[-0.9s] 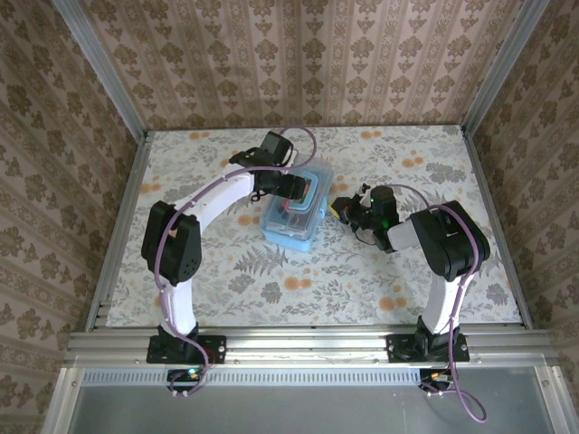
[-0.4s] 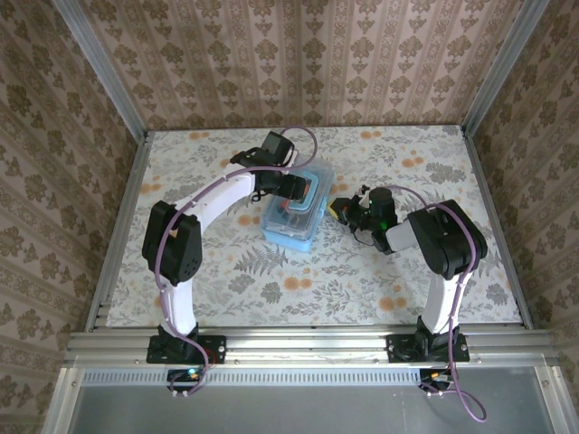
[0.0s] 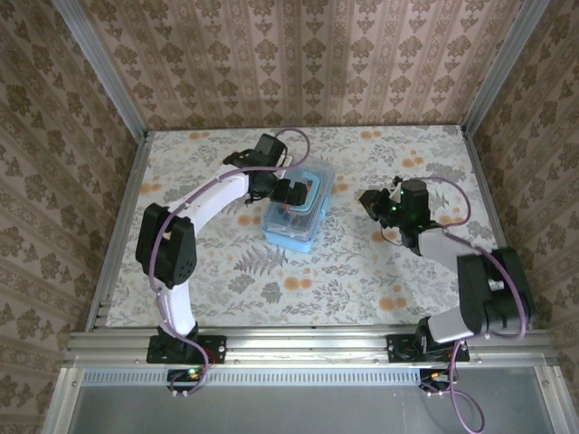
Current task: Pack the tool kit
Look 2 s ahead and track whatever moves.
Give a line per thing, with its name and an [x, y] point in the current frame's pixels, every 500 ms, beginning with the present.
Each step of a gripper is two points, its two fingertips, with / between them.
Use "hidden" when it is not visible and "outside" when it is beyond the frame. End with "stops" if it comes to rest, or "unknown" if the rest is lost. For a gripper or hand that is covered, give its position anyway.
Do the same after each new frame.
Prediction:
robot's left gripper: [271, 193]/[299, 199] [219, 169]/[256, 175] [171, 230]/[206, 230] [174, 215]/[206, 214] [173, 202]/[204, 202]
robot's right gripper: [358, 197]/[359, 199] [378, 191]/[402, 205] [378, 208]/[412, 202] [383, 210]/[414, 207] [386, 198]/[417, 198]

